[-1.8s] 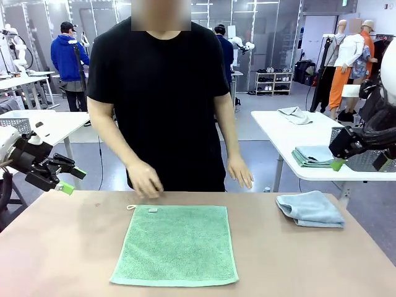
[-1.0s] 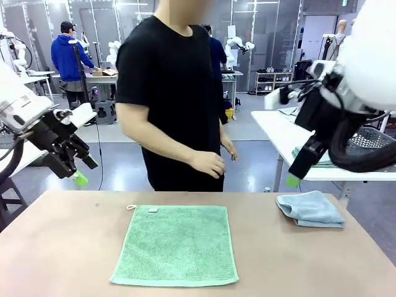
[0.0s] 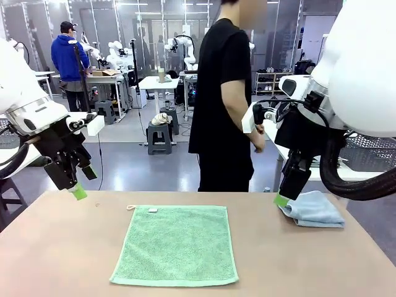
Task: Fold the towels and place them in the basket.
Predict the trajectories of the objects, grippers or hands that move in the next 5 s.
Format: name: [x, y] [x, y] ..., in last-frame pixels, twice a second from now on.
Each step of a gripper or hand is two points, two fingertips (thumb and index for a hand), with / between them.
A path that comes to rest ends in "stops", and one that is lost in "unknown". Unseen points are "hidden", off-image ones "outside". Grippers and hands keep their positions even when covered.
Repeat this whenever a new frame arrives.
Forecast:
light grey towel: hidden hidden [295, 115] [291, 116] [285, 119] [282, 120] [286, 122] [285, 128] [295, 126] [314, 119] [309, 128]
hand on the left: [264, 142]/[261, 151] outside outside outside outside [293, 108]/[298, 108] [303, 113]/[306, 115] [295, 126]/[294, 130] [300, 124]/[298, 129] [318, 109]/[318, 114] [308, 126]/[308, 131]
hand on the right: [257, 130]/[262, 133] outside outside outside outside [276, 111]/[282, 112] outside outside outside [300, 90]/[305, 92] [279, 113]/[284, 115]
robot's left gripper: [82, 196]/[94, 178] [92, 196]/[101, 172] [91, 245]/[101, 215] [103, 278]/[114, 244] [111, 283]/[121, 250] [111, 282]/[120, 250] [112, 289]/[122, 257] outside/[124, 268] stops
robot's right gripper: [287, 174]/[279, 202] [266, 187]/[260, 217] [239, 225]/[240, 258] [228, 243]/[232, 277] [225, 258]/[230, 292] [226, 258]/[231, 292] [228, 263]/[233, 296] [226, 266]/outside stops

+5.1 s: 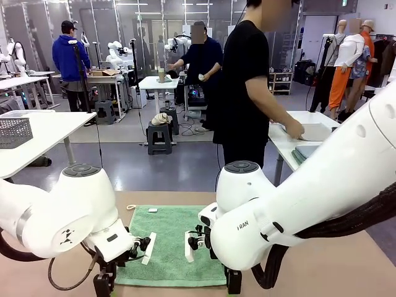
green towel: [177, 246] [177, 246] [177, 246] [176, 247] [176, 247] [176, 247] [177, 241] [177, 233] stops
hand on the left: [302, 133]/[302, 139] [289, 137]/[286, 142] [293, 133]/[290, 140] [319, 124]/[317, 129] [328, 128]/[327, 133] [320, 134]/[322, 140] outside outside outside outside outside
hand on the right: [272, 121]/[277, 123] outside outside [293, 104]/[298, 105] outside outside outside outside outside outside outside
robot's left gripper: outside/[122, 268] [115, 294]/[122, 271] [120, 283]/[121, 278] [122, 279]/[122, 277] [122, 276]/[122, 275] [122, 276]/[122, 275] [122, 258]/[122, 257] [121, 236]/[121, 235] [120, 234]/[121, 233] [122, 232]/[122, 231] [132, 218]/[133, 217]
robot's right gripper: [225, 268]/outside [225, 273]/[227, 294] [225, 274]/[226, 286] [224, 278]/[224, 279] [225, 279]/[225, 281] [225, 279]/[225, 280] [225, 265]/[225, 266] [228, 238]/[228, 240] [227, 235]/[228, 237] [228, 233]/[228, 234] [225, 220]/[225, 222]

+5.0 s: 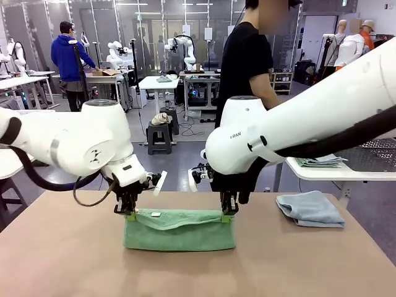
green towel: [179, 231] [181, 228] [183, 226] [183, 224] stops
hand on the left: outside outside outside outside outside outside [329, 150]/[332, 156] [329, 151]/[325, 160] [319, 153]/[322, 158] [272, 160]/[268, 168] [242, 163]/[236, 171]
hand on the right: outside outside outside outside [278, 111]/[285, 111] [295, 122]/[302, 122] [311, 134]/[320, 135] [311, 140]/[323, 142] outside outside outside
robot's left gripper: [132, 218]/[133, 217] [141, 208]/[141, 208] [145, 211]/[146, 210] [146, 210]/[146, 210] [145, 213]/[146, 206] [143, 204]/[146, 191] [121, 186]/[126, 175] [90, 179]/[99, 168] [75, 187]/[84, 175] stops
robot's right gripper: [225, 220]/[225, 222] [224, 215]/[225, 216] [222, 212]/[223, 213] [223, 211]/[223, 211] [222, 207]/[223, 213] [220, 192]/[222, 207] [236, 181]/[236, 196] [247, 189]/[239, 199] [248, 188]/[240, 198] [248, 190]/[237, 198] [241, 198]/[219, 197]

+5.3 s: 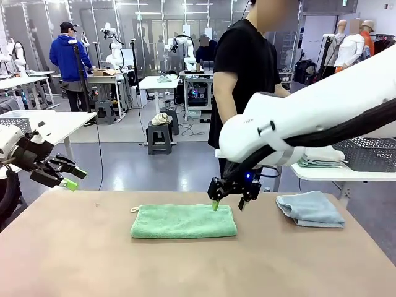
green towel: [184, 222] [184, 222] [184, 222] [184, 222] [184, 222] [184, 222] [184, 222] [185, 222] [186, 222] [194, 221] [202, 219]
hand on the left: outside outside outside [328, 157]/[329, 165] [327, 159]/[326, 166] [326, 160]/[324, 166] [322, 161]/[320, 166] outside outside [336, 87]/[340, 88] outside
robot's right gripper: [239, 208]/[214, 207] [239, 215]/[214, 214] [239, 215]/[215, 213] [239, 216]/[215, 214] [239, 216]/[216, 213] [238, 219]/[215, 216] [235, 221]/[217, 219] [229, 220]/[223, 220] [225, 220]/[224, 220] [235, 218]/[234, 218] [249, 215]/[248, 215]

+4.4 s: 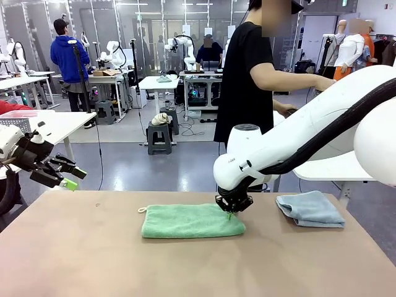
green towel: [192, 222] [201, 219] [205, 217] [196, 217] [189, 217] [188, 219] stops
hand on the left: [336, 87]/[340, 88] outside outside outside outside outside outside outside outside outside [171, 172]/[168, 178]
robot's right gripper: [231, 219]/[230, 219] [250, 218]/[249, 218] [236, 194]/[234, 194] [205, 192]/[204, 192] [182, 198]/[181, 199] [176, 208]/[175, 208] [173, 213]/[168, 213] [179, 206]/[158, 207] [198, 197]/[178, 198] [224, 200]/[205, 198] [230, 202]/[211, 198]

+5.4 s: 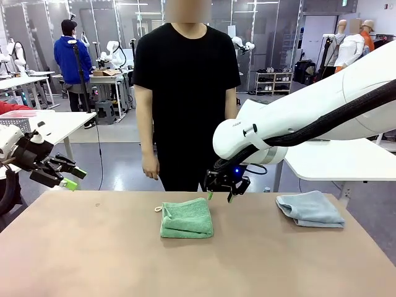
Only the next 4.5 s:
hand on the left: [158, 173]/[157, 180] [169, 174]/[167, 180] [180, 171]/[178, 178] [191, 169]/[188, 175] [196, 168]/[194, 174] [193, 168]/[191, 174] stops
robot's right gripper: [228, 201]/[209, 198] [228, 201]/[209, 198] [225, 203]/[207, 199] [216, 208]/[198, 204] [213, 213]/[196, 209] [210, 214]/[197, 211] [204, 215]/[201, 214] [203, 215]/[201, 215] [203, 216]/[201, 215] [208, 204]/[207, 204]

